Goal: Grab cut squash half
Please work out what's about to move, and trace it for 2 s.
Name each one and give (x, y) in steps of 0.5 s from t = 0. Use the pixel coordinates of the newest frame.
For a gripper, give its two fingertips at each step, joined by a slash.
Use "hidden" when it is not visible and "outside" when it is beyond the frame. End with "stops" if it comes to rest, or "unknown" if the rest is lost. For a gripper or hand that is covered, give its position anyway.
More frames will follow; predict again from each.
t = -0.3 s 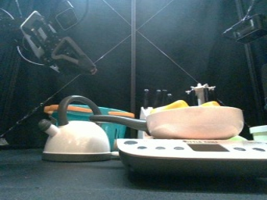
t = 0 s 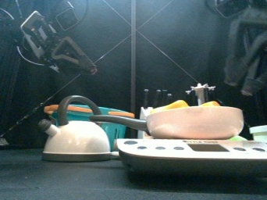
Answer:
right gripper: (230, 84)/(247, 94) (191, 95)/(216, 102) (160, 107)/(190, 111) (158, 118)/(182, 120) (154, 119)/(174, 121)

